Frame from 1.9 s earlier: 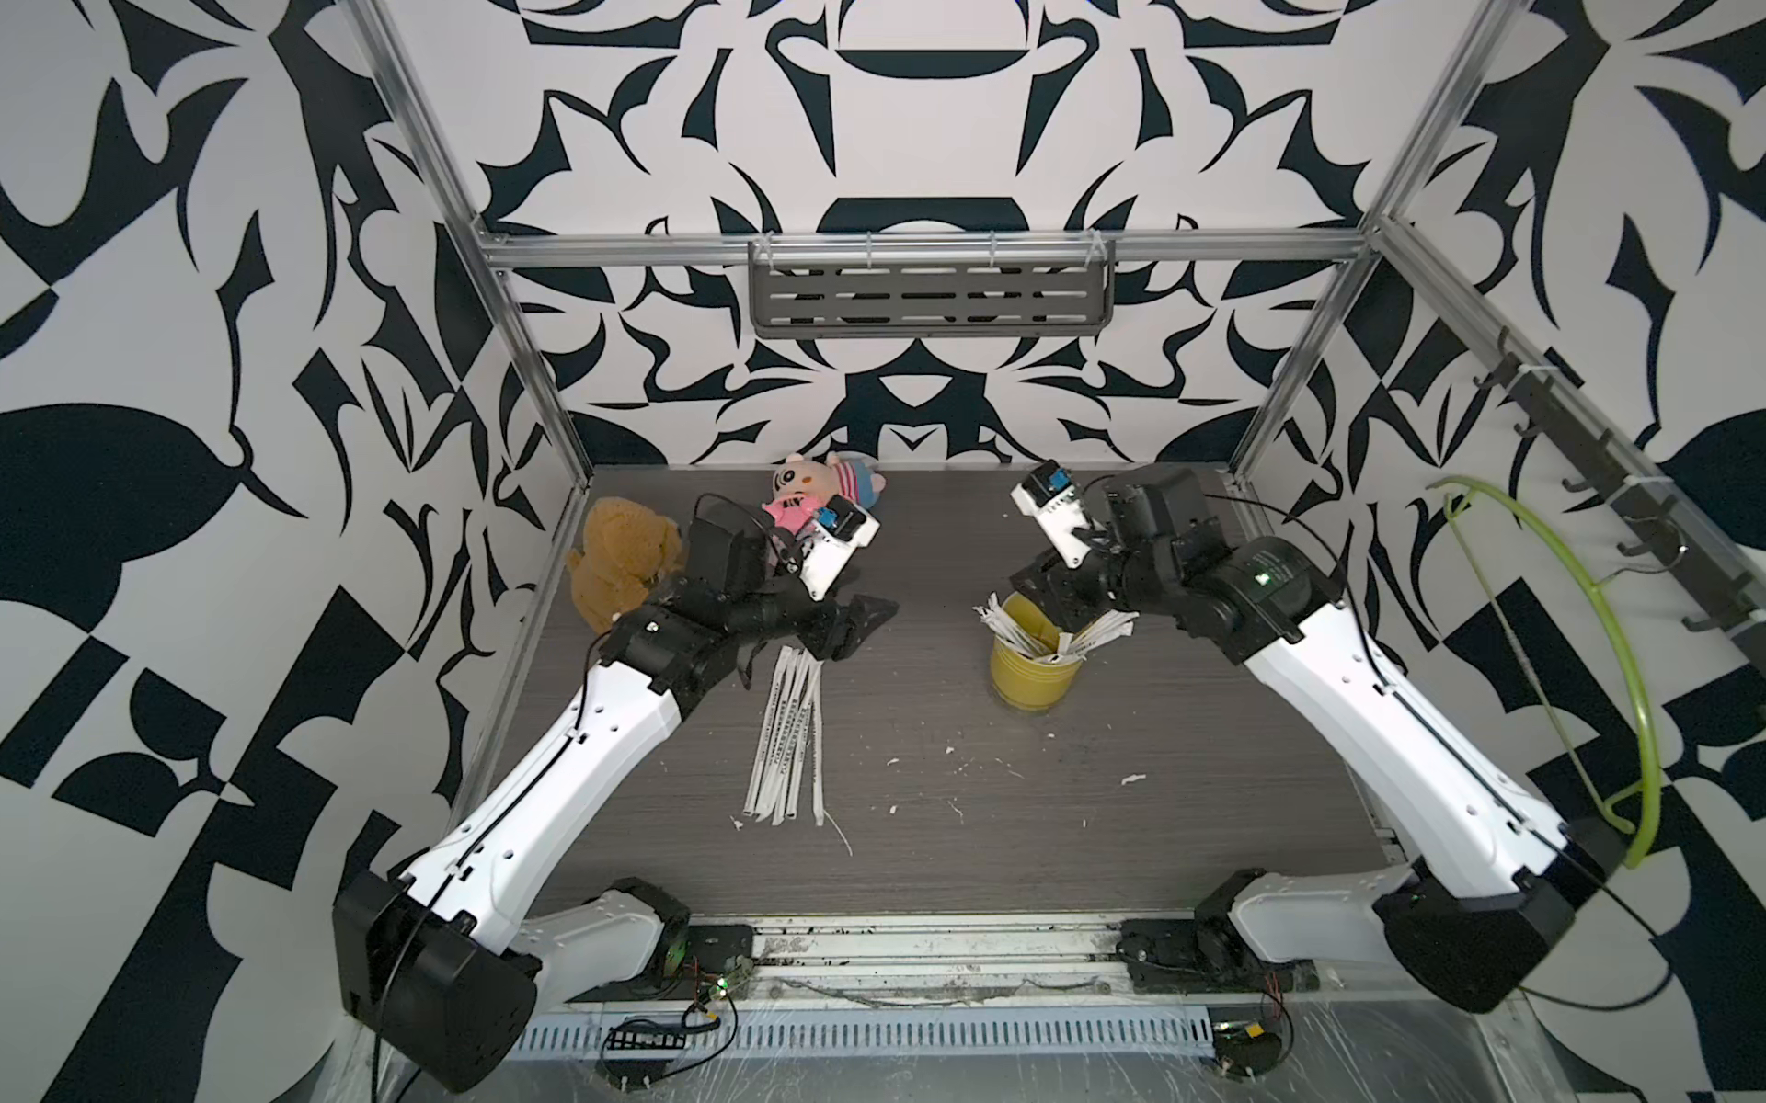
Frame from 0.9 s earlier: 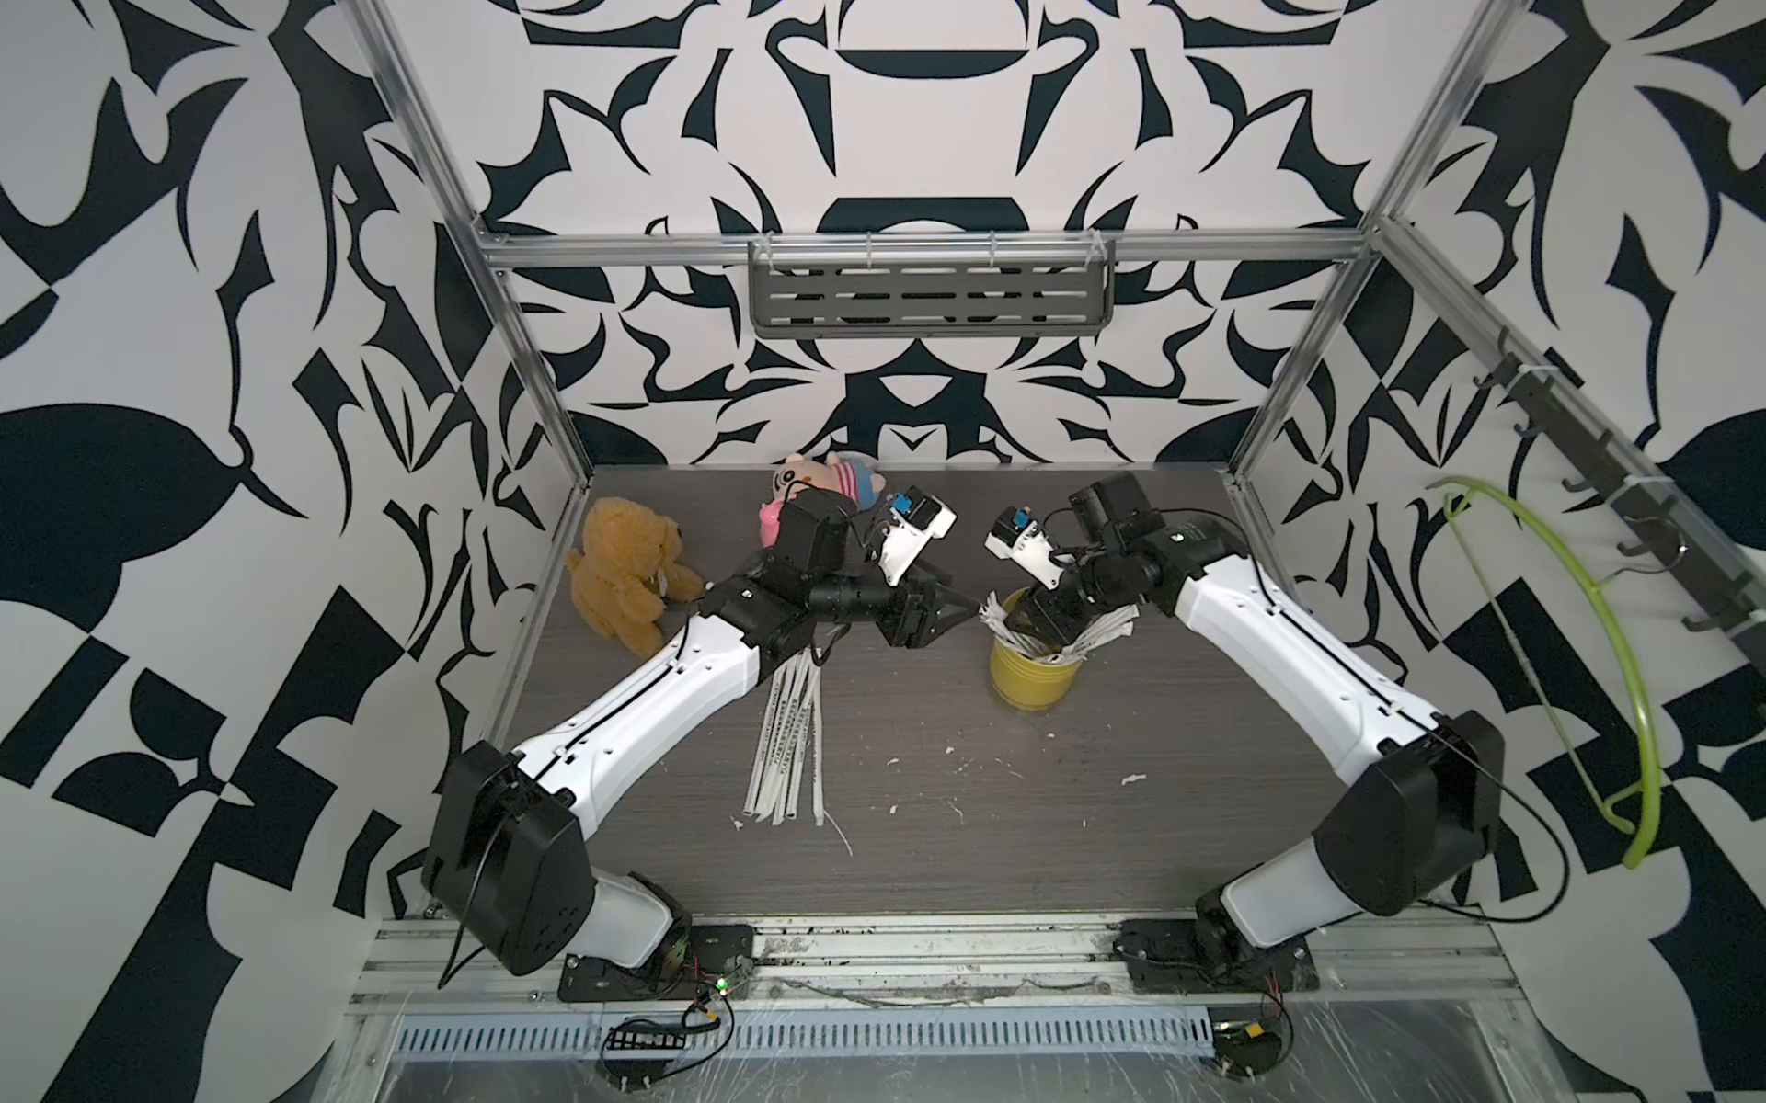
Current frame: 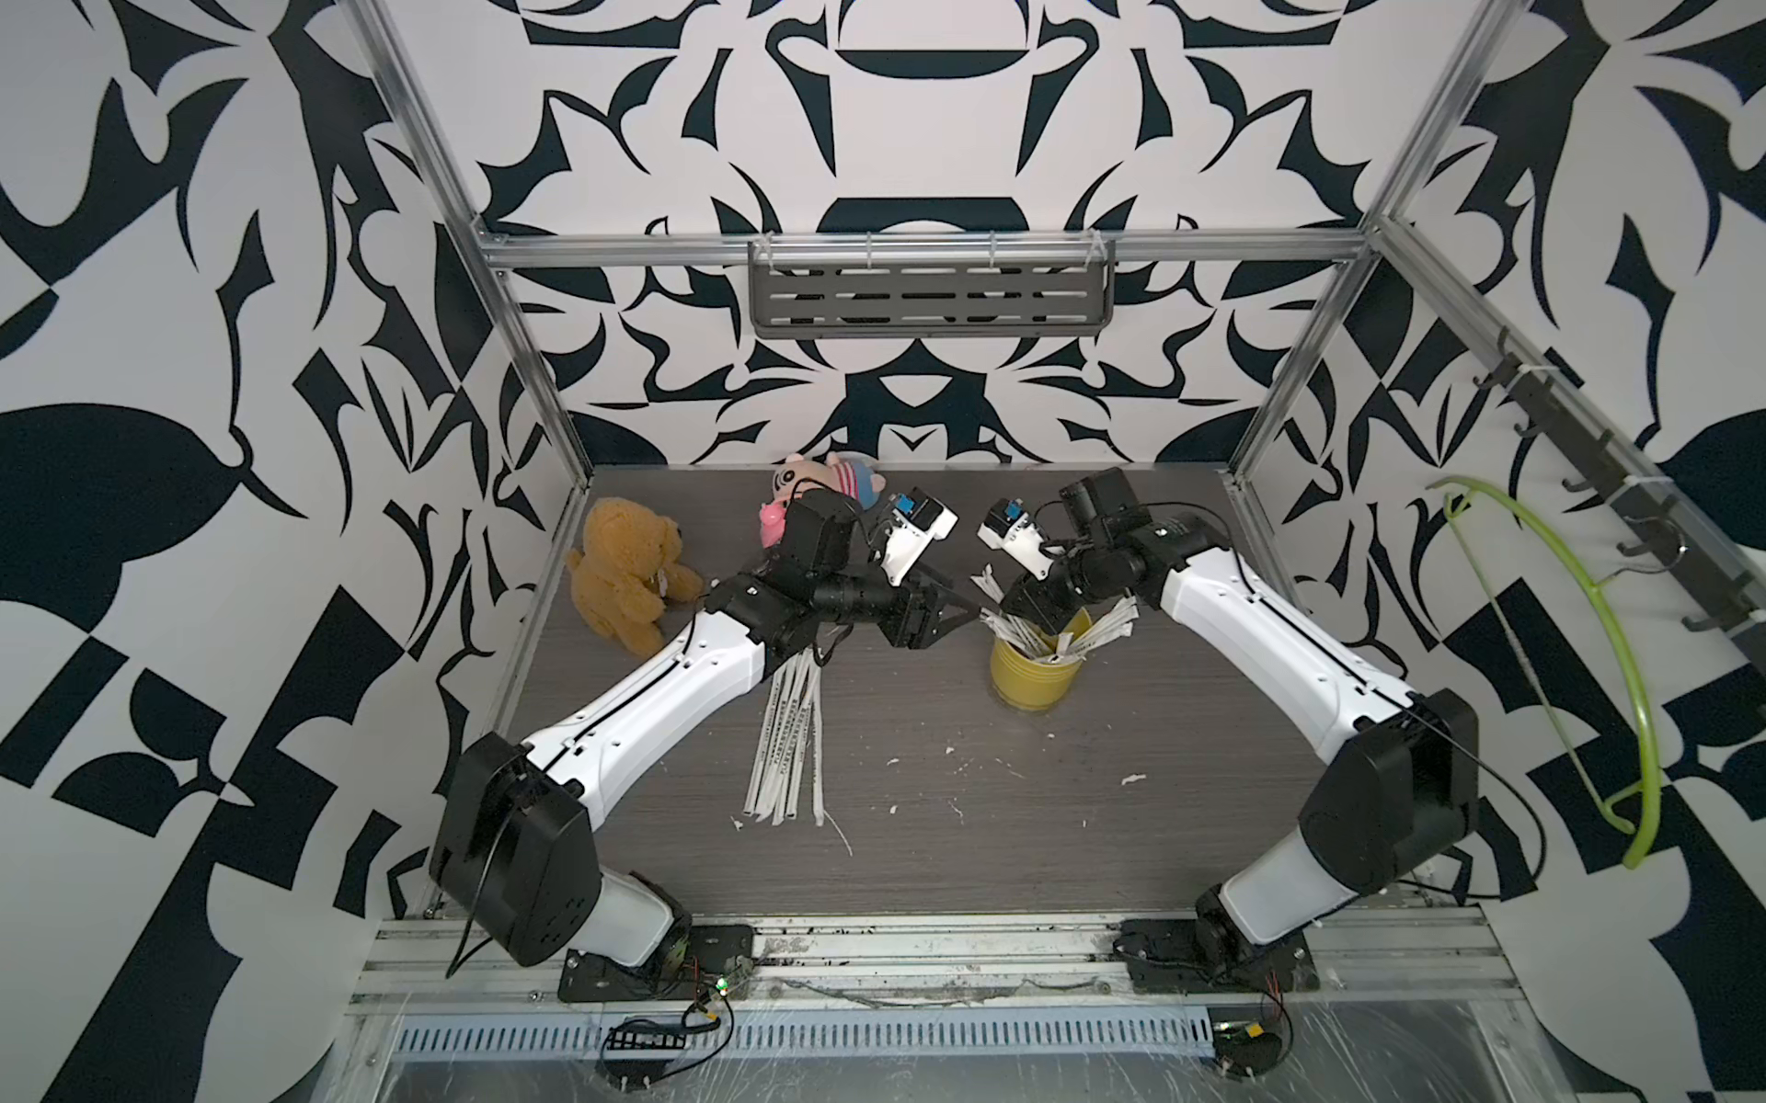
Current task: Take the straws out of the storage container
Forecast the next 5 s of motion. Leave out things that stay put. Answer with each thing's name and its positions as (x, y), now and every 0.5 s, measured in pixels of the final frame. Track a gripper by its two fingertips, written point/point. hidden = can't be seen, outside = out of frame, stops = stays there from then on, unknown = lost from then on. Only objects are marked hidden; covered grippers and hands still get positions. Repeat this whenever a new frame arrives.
white paper-wrapped straw: (1018, 626) (1027, 615) (1046, 586) (1071, 550) (1045, 534) (939, 593) (841, 683) (838, 707) (836, 721) stops
robot's left gripper: (951, 583)/(975, 608) (953, 581)/(978, 606) (973, 574)/(997, 598) (987, 545)/(1013, 567) (943, 532)/(974, 560) (847, 595)/(887, 616) (750, 660)/(793, 663) (767, 663)/(807, 666) stops
robot's right gripper: (1001, 608)/(1006, 602) (1016, 590)/(1019, 587) (1035, 566)/(1035, 566) (1075, 522)/(1075, 522) (1092, 490)/(1092, 490) (918, 562)/(918, 562) (839, 644)/(839, 644) (839, 676)/(839, 676) (848, 669)/(848, 669) (833, 672)/(833, 672) (823, 677)/(834, 680)

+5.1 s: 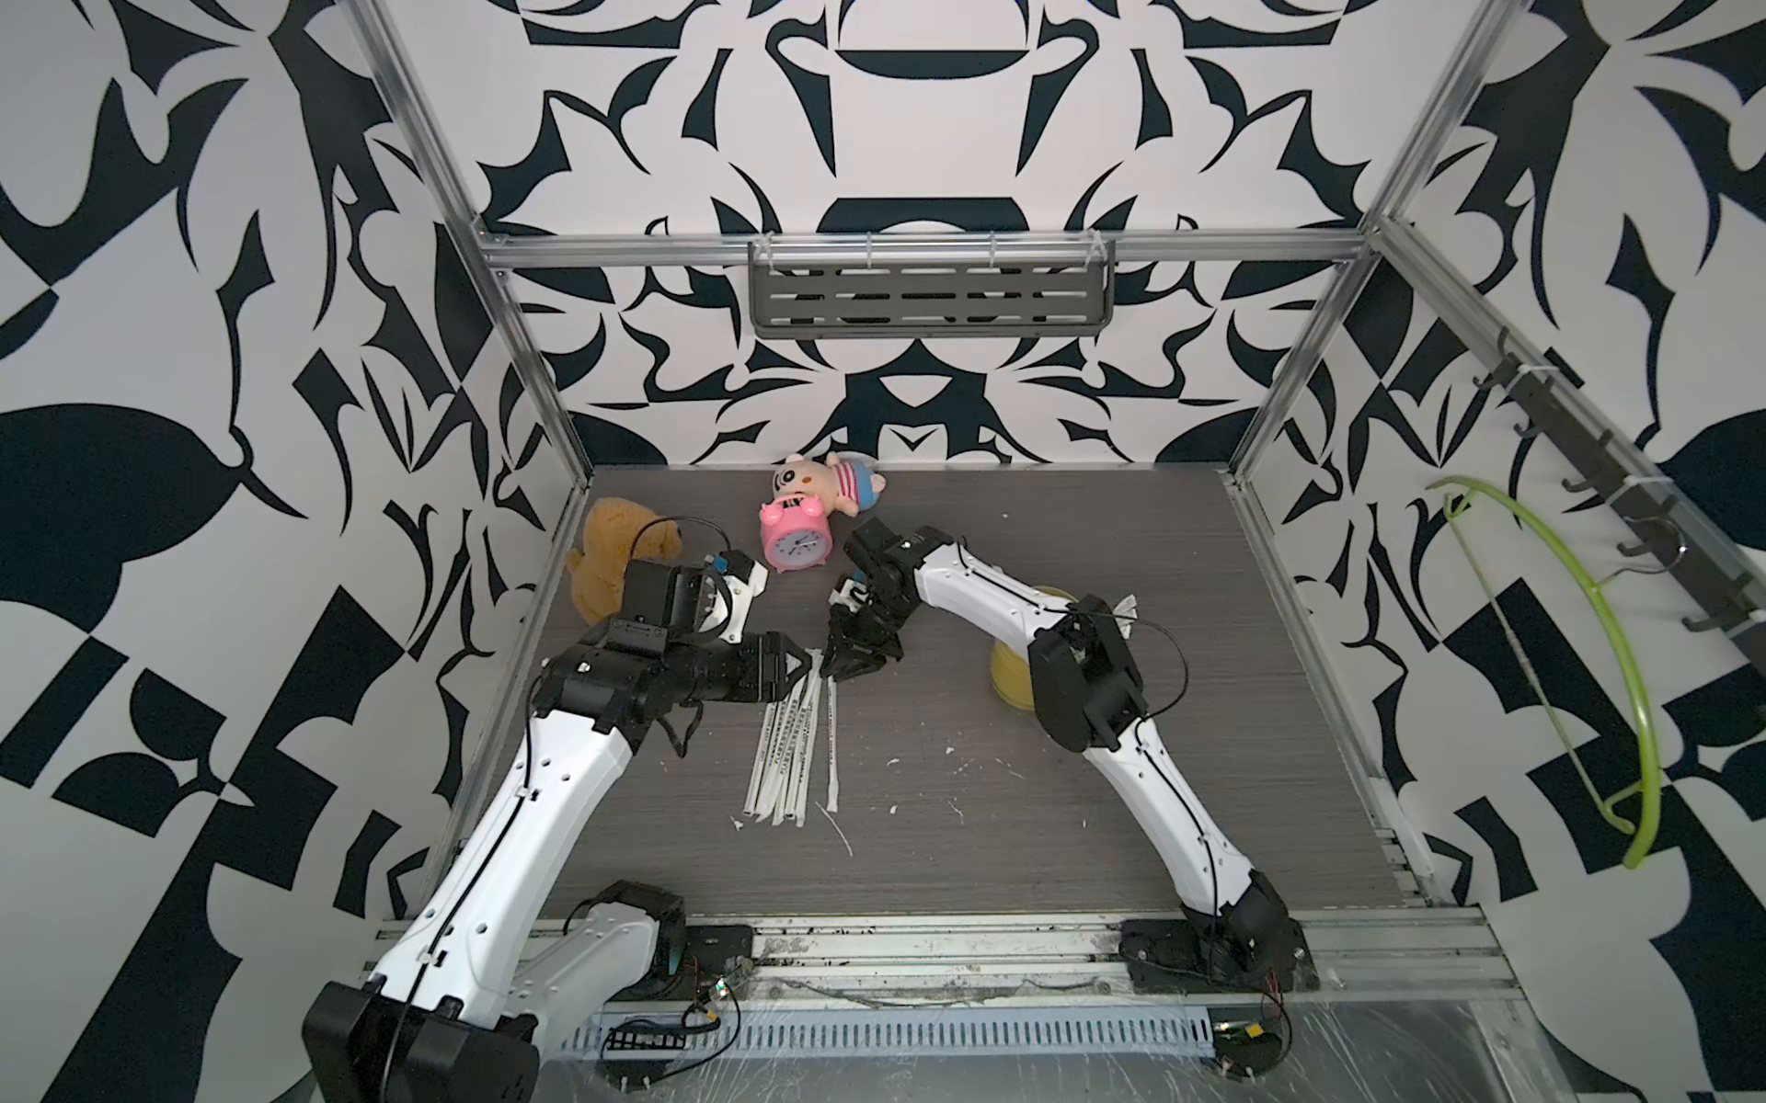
robot's left gripper: (771, 661)/(808, 662) (773, 661)/(809, 662) (773, 661)/(809, 662) (774, 661)/(810, 662) (774, 661)/(809, 662) (778, 627)/(805, 630) (932, 581)/(965, 584) (974, 584)/(1009, 579) (995, 576)/(1021, 572) (1005, 590)/(1024, 588) (1010, 589)/(1029, 588)
robot's right gripper: (823, 677)/(834, 680) (826, 672)/(838, 675) (822, 697)/(835, 699) (812, 702)/(825, 703) (799, 691)/(810, 693) (812, 573)/(821, 575) (984, 497)/(992, 498) (1042, 548)/(1057, 549) (1051, 573)/(1067, 573) stops

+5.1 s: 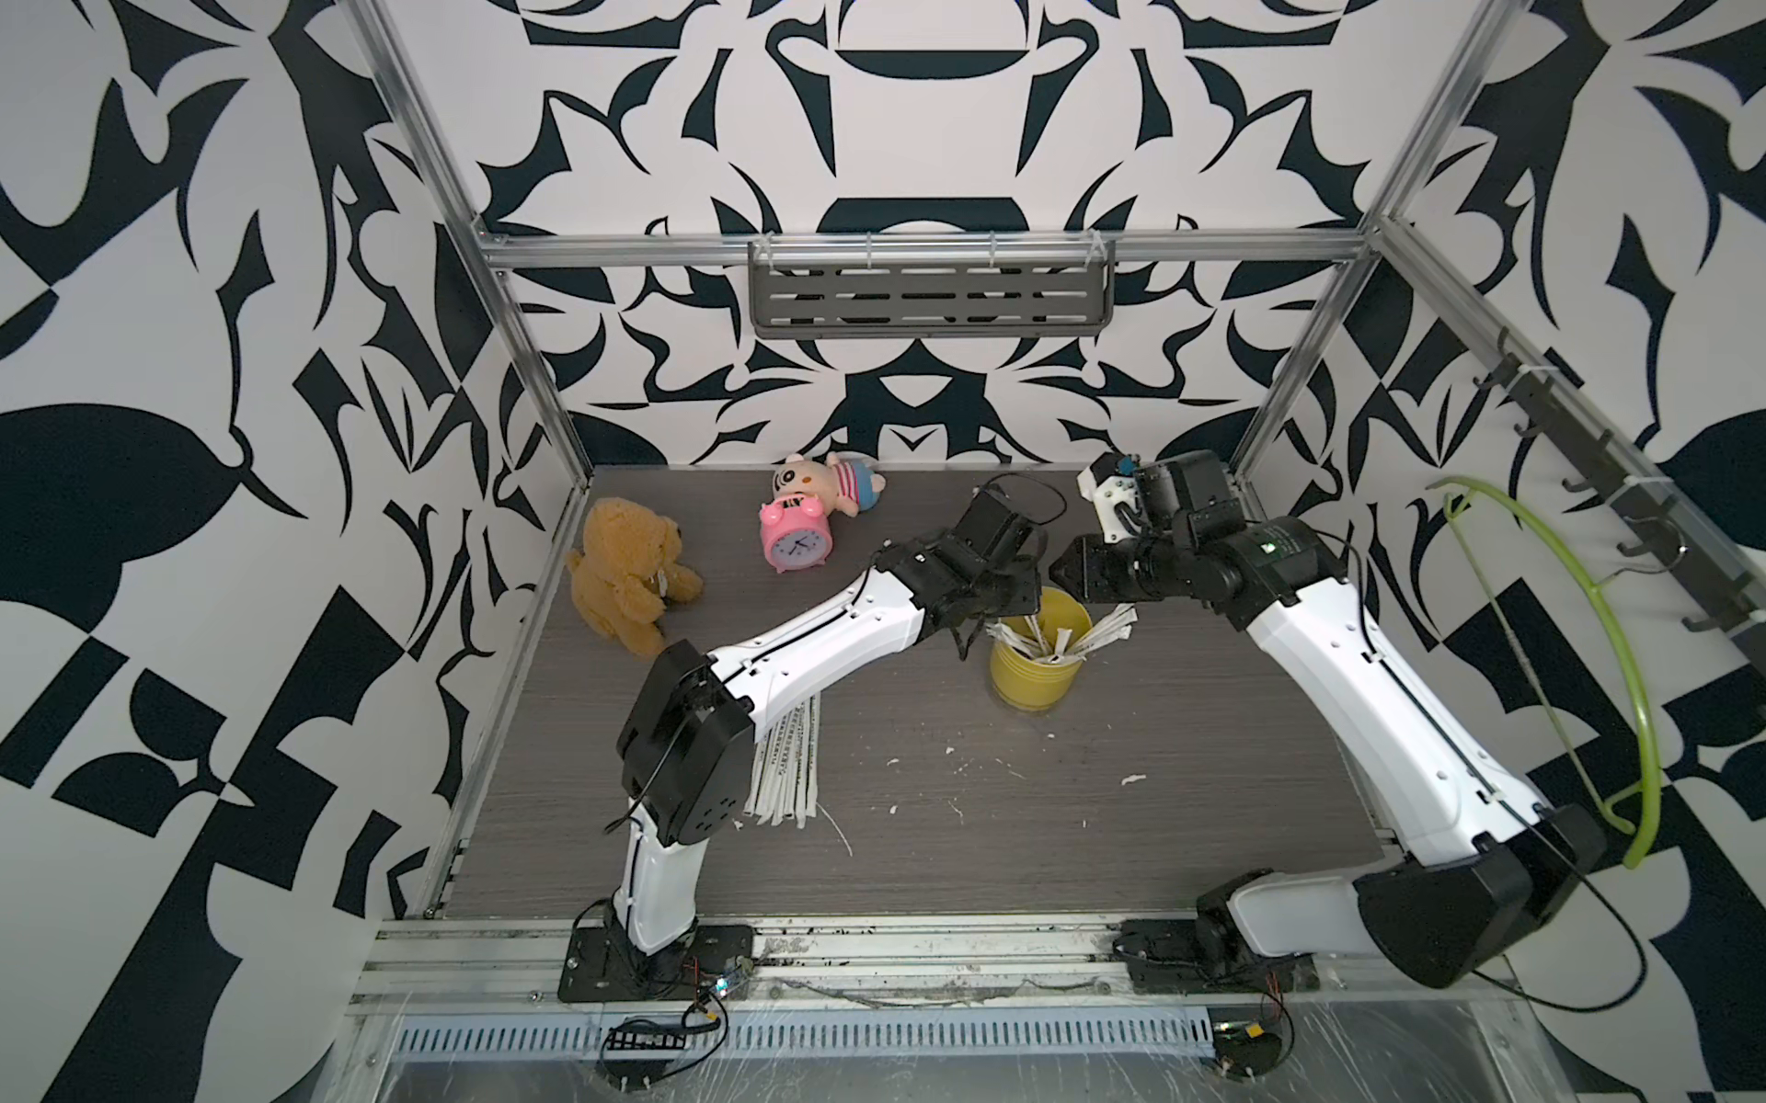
white paper-wrapped straw: (1032, 629) (1035, 631) (1035, 631) (1036, 628) (1038, 619) (1039, 600) (1040, 582) (990, 556) (897, 587) (779, 686) (775, 725)
white paper-wrapped straw: (1024, 637) (1024, 637) (1024, 637) (1024, 637) (1025, 633) (1029, 624) (1032, 615) (1027, 606) stops
robot's left gripper: (1012, 587)/(1032, 586) (1016, 581)/(1035, 581) (1027, 583)/(1041, 583) (1025, 583)/(1038, 583) (1029, 582)/(1033, 582) (1031, 577)/(1032, 577) (1033, 544)/(1033, 544) (1019, 498)/(1019, 498) (864, 550)/(864, 550) (803, 670)/(803, 670) (800, 679)/(801, 679)
robot's right gripper: (1050, 573)/(1063, 573) (1052, 570)/(1064, 571) (1058, 570)/(1069, 571) (1059, 569)/(1069, 569) (1060, 568)/(1068, 568) (1060, 567)/(1068, 567) (1076, 551)/(1084, 551) (1074, 539)/(1082, 540) (976, 556)/(980, 554) (919, 591)/(923, 589) (905, 628)/(909, 626)

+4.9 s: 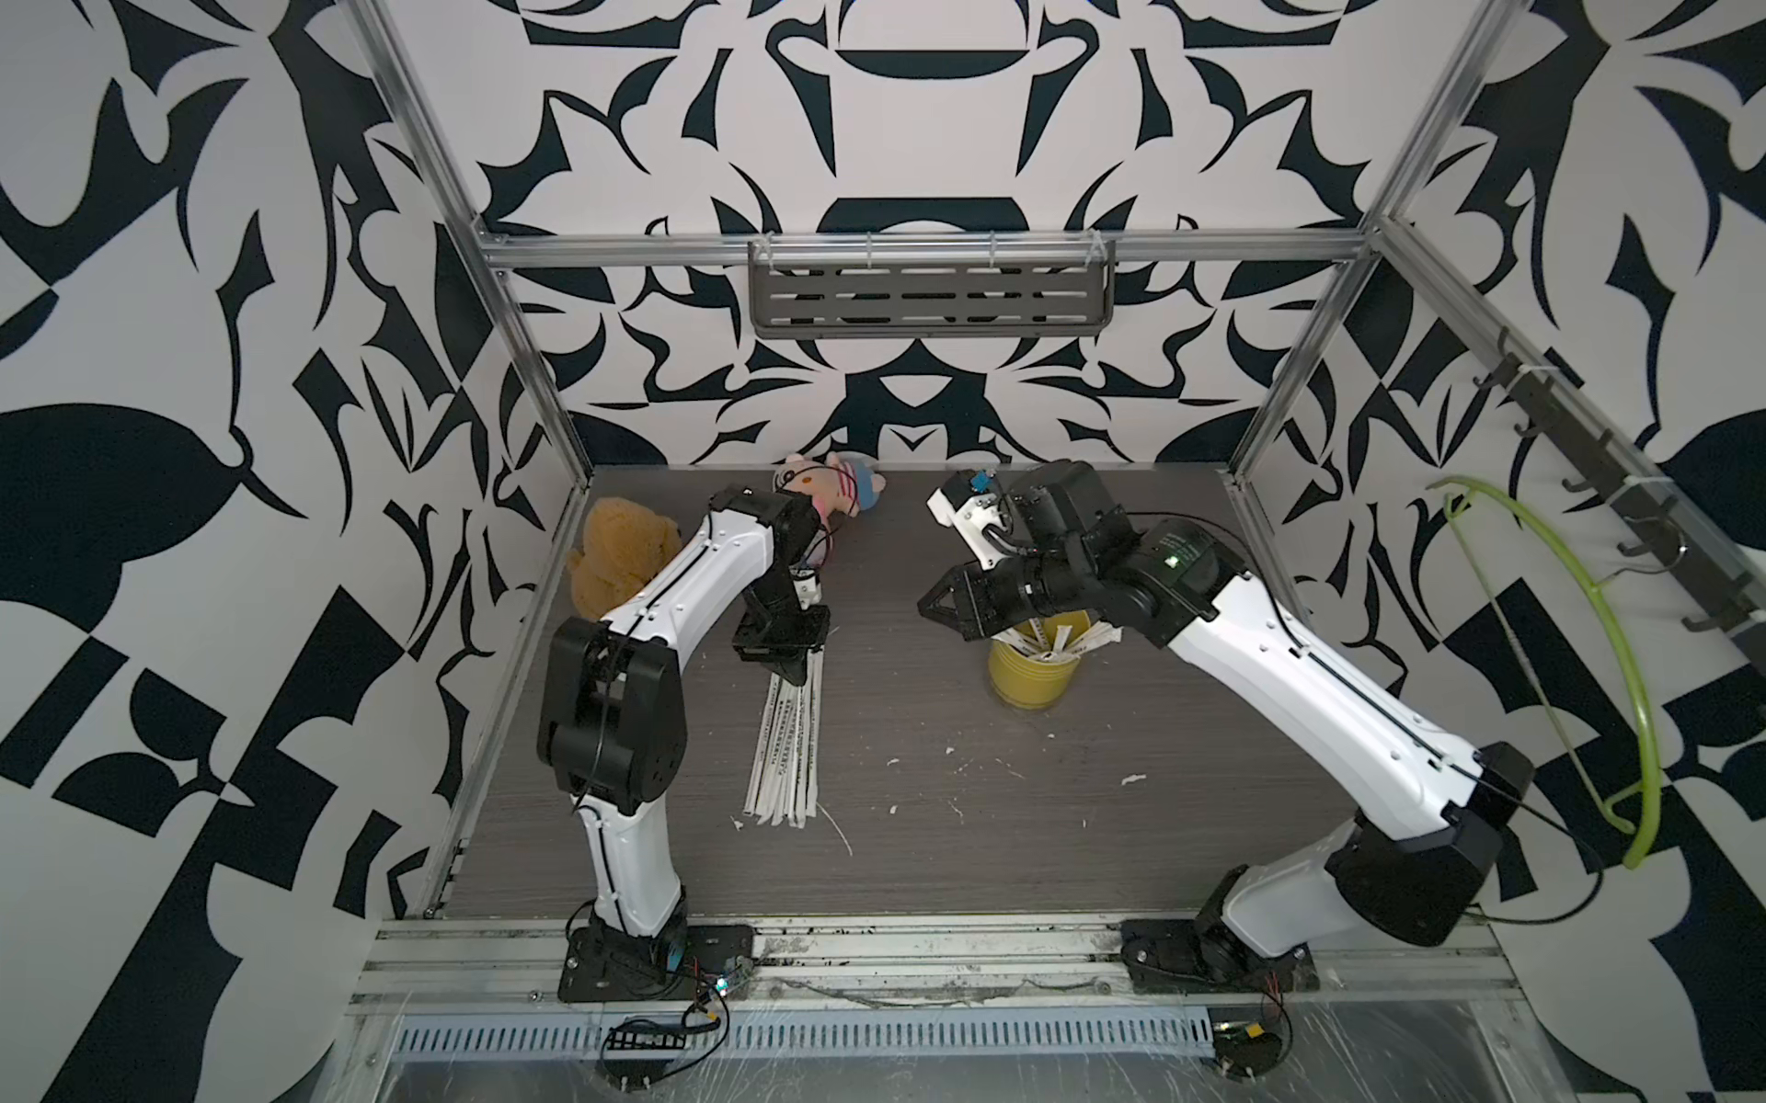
robot's left gripper: (800, 682)/(800, 682) (796, 677)/(796, 677) (796, 685)/(799, 685) (792, 684)/(804, 685) (800, 622)/(816, 622) (874, 566)/(904, 579) (941, 553)/(967, 566) (962, 555)/(984, 567) stops
robot's right gripper: (919, 611)/(923, 609) (884, 645)/(892, 642) (877, 653)/(887, 649) (873, 645)/(883, 641) (908, 598)/(920, 591) (1041, 572)/(1061, 564) (1014, 593)/(1036, 584) (1005, 589)/(1023, 582) (1017, 582)/(1017, 582) (1026, 572)/(1026, 572) (1046, 543)/(1046, 543)

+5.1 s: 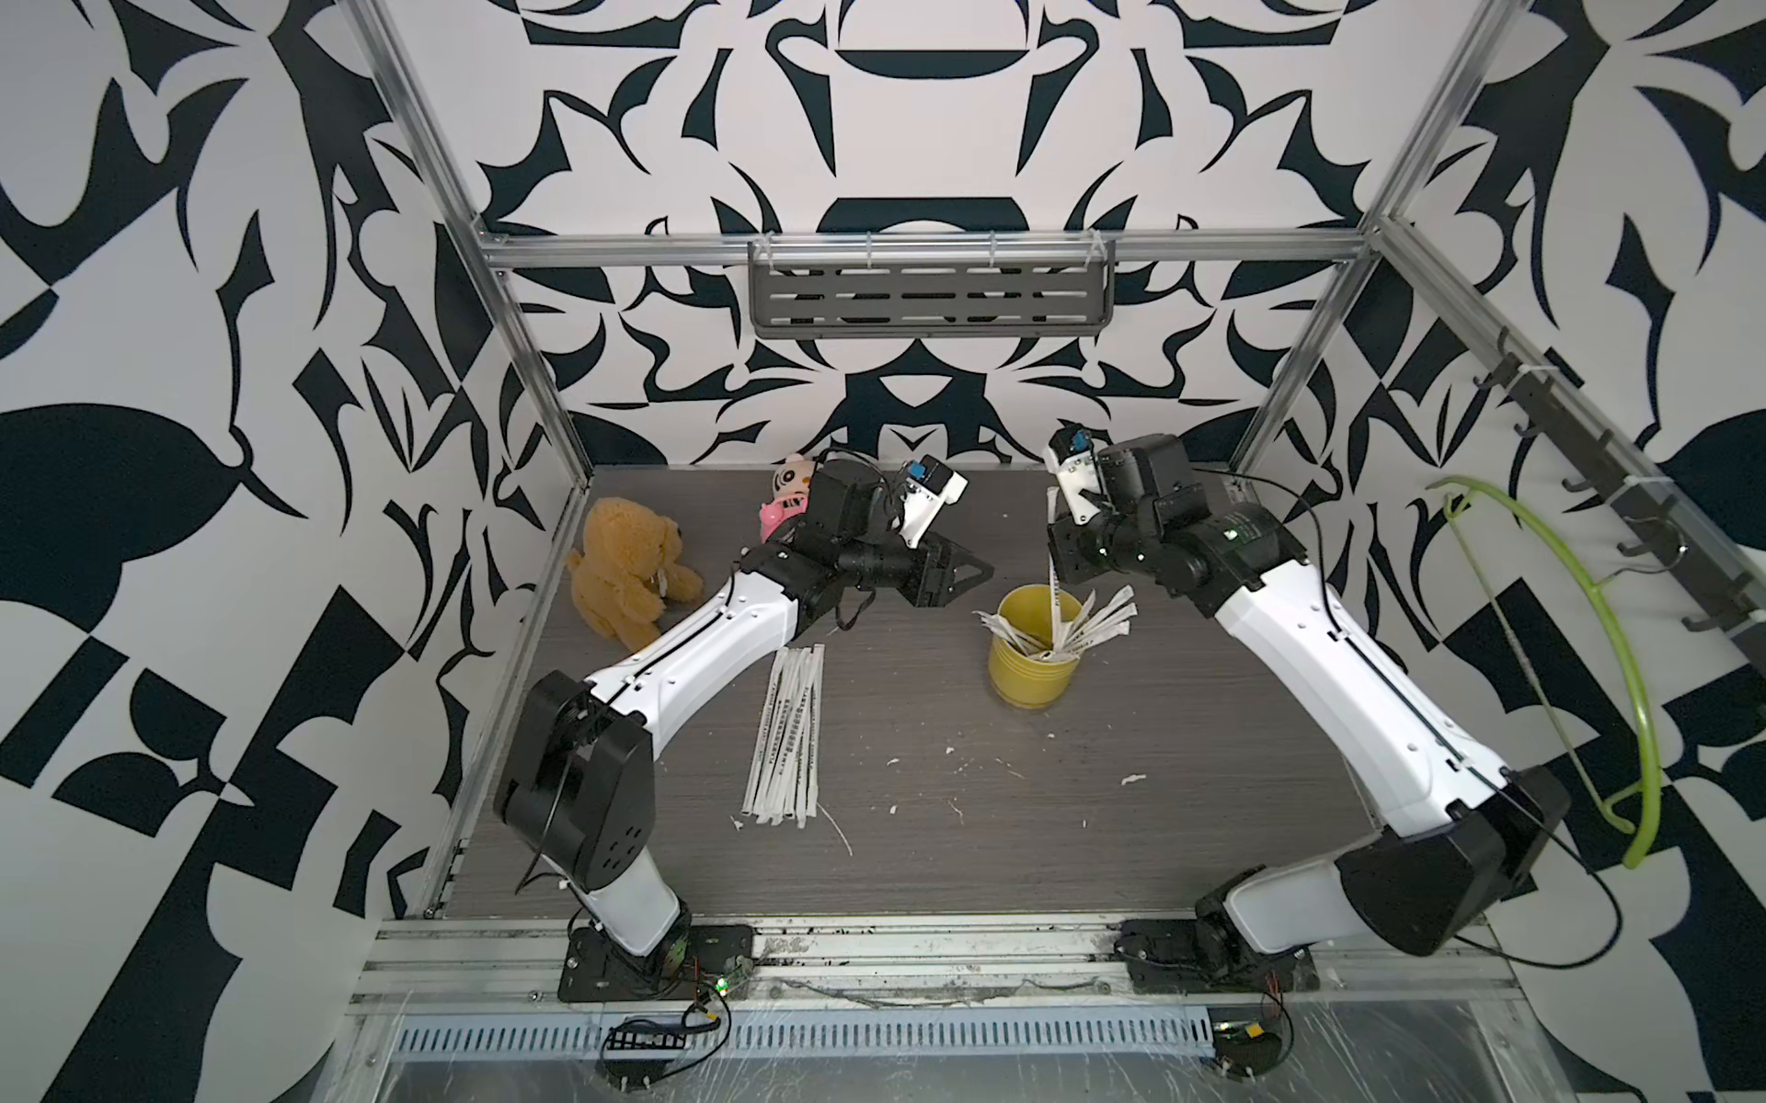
white paper-wrapped straw: (1054, 568) (1025, 531) (977, 524) (874, 633) (833, 708) (831, 725) stops
robot's left gripper: (970, 556)/(990, 571) (964, 551)/(984, 570) (908, 560)/(935, 582) (802, 645)/(838, 660) (779, 670)/(817, 681) (780, 659)/(818, 670) (782, 658)/(821, 668) (782, 658)/(820, 668) (811, 633)/(840, 643) (936, 568)/(954, 591) (1013, 568)/(1018, 595)
robot's right gripper: (1051, 534)/(1051, 534) (1067, 478)/(1067, 478) (987, 486)/(987, 486) (868, 592)/(868, 592) (835, 661)/(835, 661) (838, 674)/(838, 674) (828, 672)/(833, 674) (819, 664)/(832, 667) (851, 545)/(861, 547) (1032, 530)/(1038, 531) (1064, 539)/(1076, 540)

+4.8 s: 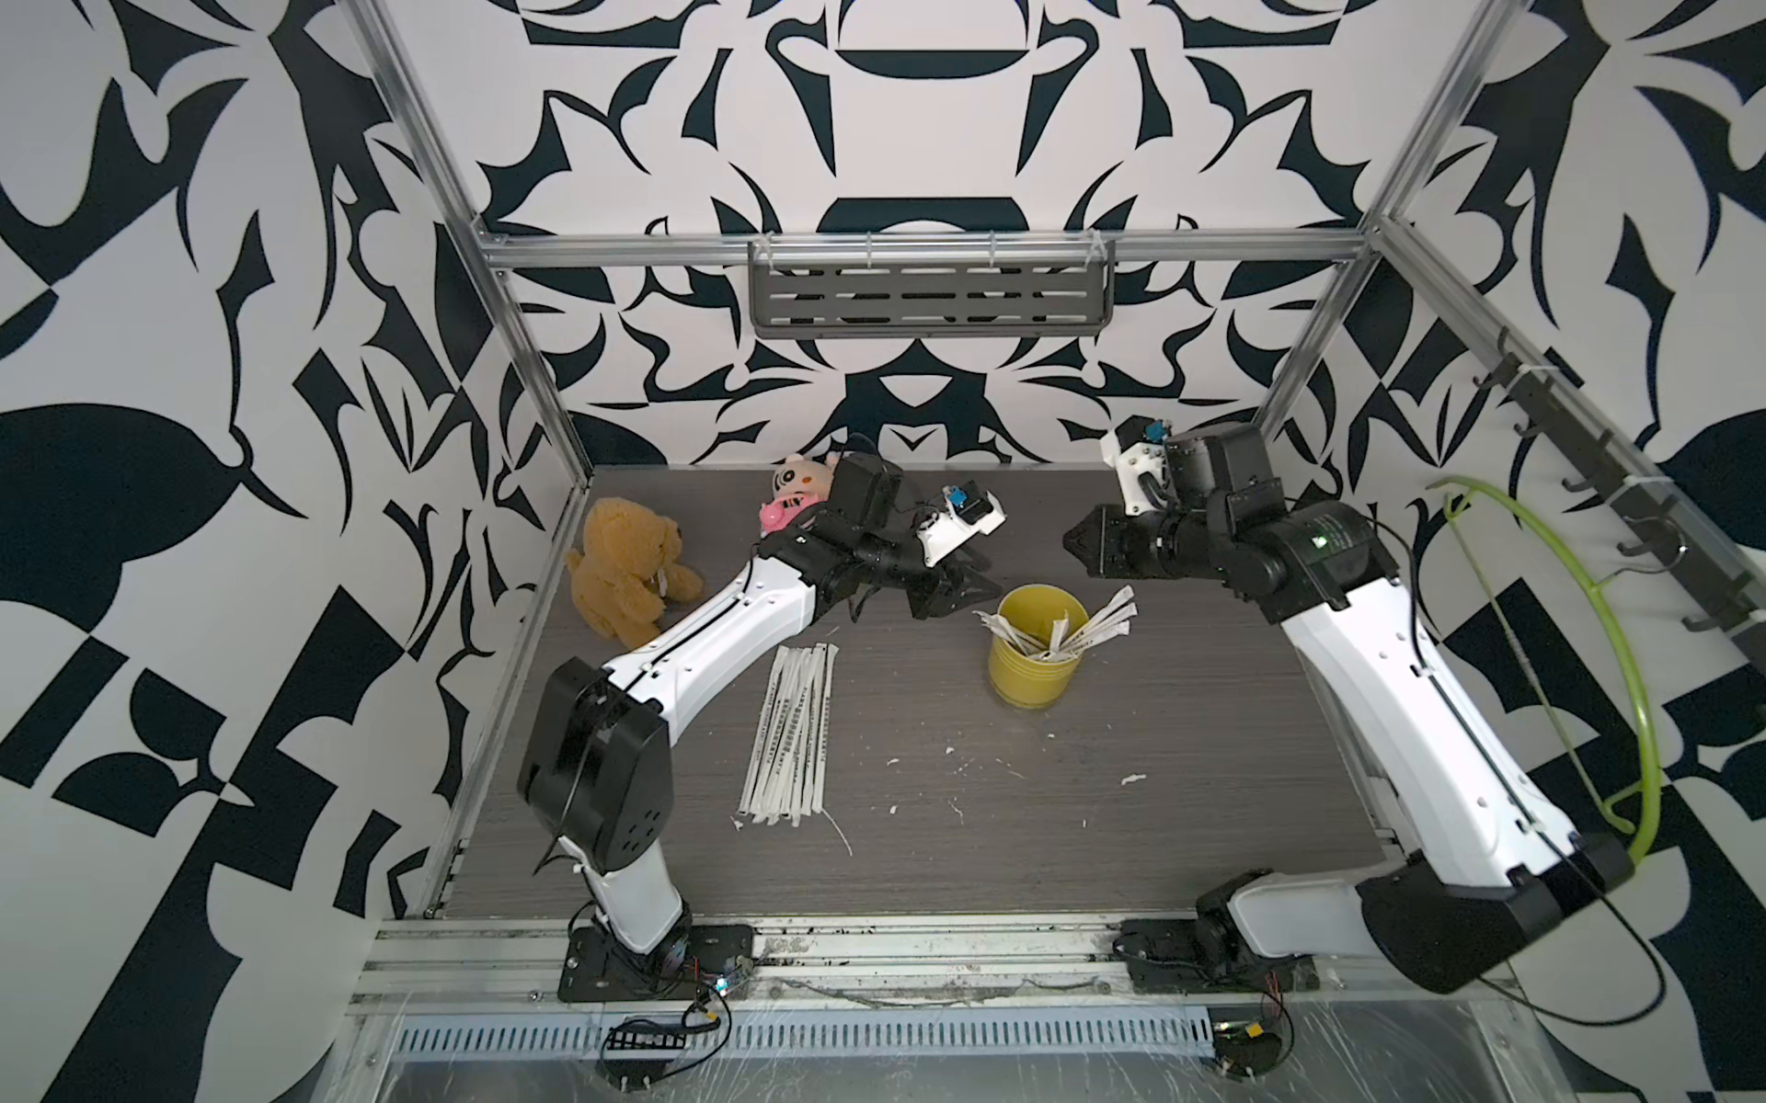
white paper-wrapped straw: (1029, 645) (1029, 645) (1029, 645) (1029, 645) (1029, 645) (1029, 645) (1034, 639) (1041, 628) (1036, 606) (1035, 583) (1041, 544)
white paper-wrapped straw with bent tip: (1018, 642) (1017, 645) (1016, 647) (1016, 648) (1017, 648) (1019, 648) (1015, 649) (1006, 650) (991, 635) (979, 634) (948, 681)
robot's left gripper: (990, 565)/(999, 591) (1040, 584)/(1041, 613) (1048, 591)/(1046, 618) (1059, 607)/(1054, 635) (1065, 615)/(1057, 643) (1066, 627)/(1064, 633) (1067, 617)/(1066, 623) (1076, 588)/(1075, 595) (1087, 570)/(1087, 571) (1090, 550)/(1090, 550) (1093, 504)/(1094, 504)
robot's right gripper: (1064, 541)/(1070, 542) (1063, 576)/(1086, 578) (1076, 581)/(1099, 581) (1073, 584)/(1096, 584) (1072, 585)/(1095, 585) (1074, 583)/(1097, 583) (1078, 579)/(1100, 579) (1086, 573)/(1108, 573) (1089, 578)/(1109, 579) (1092, 580)/(1111, 580) (1070, 585)/(1091, 583)

